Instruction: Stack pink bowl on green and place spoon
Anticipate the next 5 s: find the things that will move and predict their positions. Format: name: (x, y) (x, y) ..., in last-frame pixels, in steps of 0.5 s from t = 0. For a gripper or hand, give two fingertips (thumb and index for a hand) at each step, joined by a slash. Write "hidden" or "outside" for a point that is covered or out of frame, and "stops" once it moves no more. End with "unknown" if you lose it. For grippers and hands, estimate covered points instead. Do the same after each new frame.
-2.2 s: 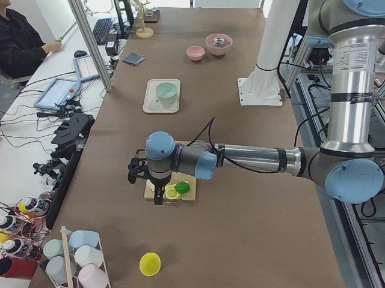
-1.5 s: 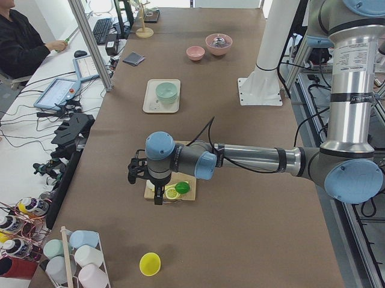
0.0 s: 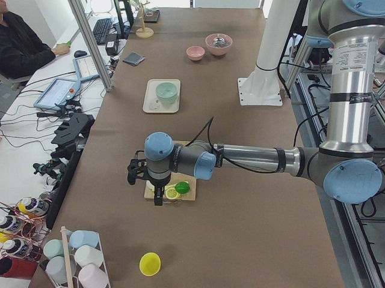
small pink bowl: (195, 53) (195, 53) (195, 53) (195, 53) (195, 53) (195, 53) (195, 53) (195, 53) (195, 53) (193, 53) (187, 51)
human hand: (67, 45)/(70, 47) (72, 47)/(77, 50) (78, 49)/(83, 52) (79, 50)/(84, 53) (78, 50)/(83, 52) (76, 49)/(81, 52) stops
robot's left gripper: (160, 201)/(162, 181) (157, 198)/(160, 177) (149, 178)/(154, 159) (149, 157)/(153, 140) (149, 155)/(154, 139) (151, 154)/(155, 140) stops
robot's right gripper: (192, 4)/outside (192, 4)/outside (191, 4)/outside (188, 3)/outside (182, 5)/(181, 1) (179, 15)/(179, 11) (182, 30)/(181, 26) (188, 45)/(185, 41) (190, 49)/(188, 46) (190, 49)/(189, 48) (184, 45)/(184, 45)

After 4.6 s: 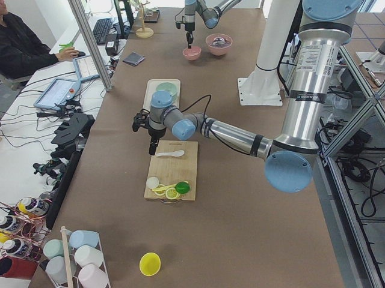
small pink bowl: (192, 53) (186, 51) (180, 48) (176, 47) (173, 46) (172, 46) (172, 46) (172, 45) (172, 45) (171, 44) (168, 44)
white spoon: (171, 154) (171, 154) (171, 154) (171, 154) (171, 154) (171, 154) (171, 154) (171, 152) (172, 149) (173, 146) (169, 115)
robot's left gripper: (152, 154)/(156, 140) (153, 154)/(157, 140) (160, 154)/(162, 140) (159, 160)/(162, 147) (159, 159)/(162, 149) (161, 158)/(163, 150) (163, 156)/(164, 151) (164, 156)/(165, 151) (164, 156)/(165, 152) (165, 152)/(165, 150) (163, 123)/(164, 121)
robot's right gripper: (189, 48)/(189, 48) (183, 45)/(183, 44) (177, 43)/(177, 43) (173, 41)/(173, 41) (172, 41)/(172, 41) (172, 41)/(172, 41) (172, 41)/(172, 41) (172, 41)/(172, 41) (172, 41)/(172, 41) (172, 40)/(172, 40) (169, 39)/(169, 39)

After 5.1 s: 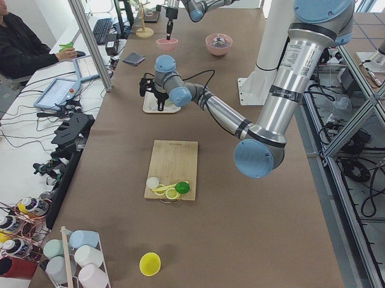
small pink bowl: (167, 44) hidden hidden hidden hidden (166, 89) stops
white spoon: (168, 107) (163, 97) (158, 87) (156, 90) (155, 89) (156, 86) (159, 87) (163, 89) stops
robot's left gripper: (161, 115)/(162, 113) (155, 90)/(154, 88) (152, 89)/(152, 86) (150, 92)/(149, 89) (150, 92)/(149, 89) (150, 88)/(150, 85) (152, 85)/(151, 82) (155, 88)/(154, 85) (165, 91)/(163, 78) (162, 97)/(163, 84) (143, 121)/(148, 109)
robot's right gripper: (168, 40)/(168, 39) (165, 51)/(165, 51) (163, 69)/(163, 69) (166, 77)/(166, 77) (168, 80)/(169, 79) (166, 76)/(169, 74) (165, 64)/(169, 61) (164, 57)/(167, 54) (165, 50)/(167, 47) (169, 37)/(170, 34) (175, 20)/(174, 16)

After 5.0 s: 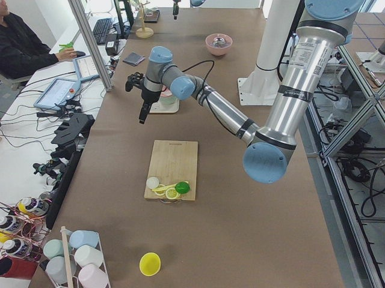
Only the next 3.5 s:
robot's left gripper: (144, 119)/(149, 107) (133, 151)/(139, 137) (139, 181)/(145, 164) (149, 196)/(153, 176) (154, 200)/(158, 179) (156, 202)/(159, 180) (157, 207)/(160, 186) (158, 209)/(161, 187)
robot's right gripper: (175, 21)/(174, 16) (178, 12)/(178, 8) (182, 8)/(182, 3) (189, 6)/(188, 0) (192, 7)/(191, 2) stops

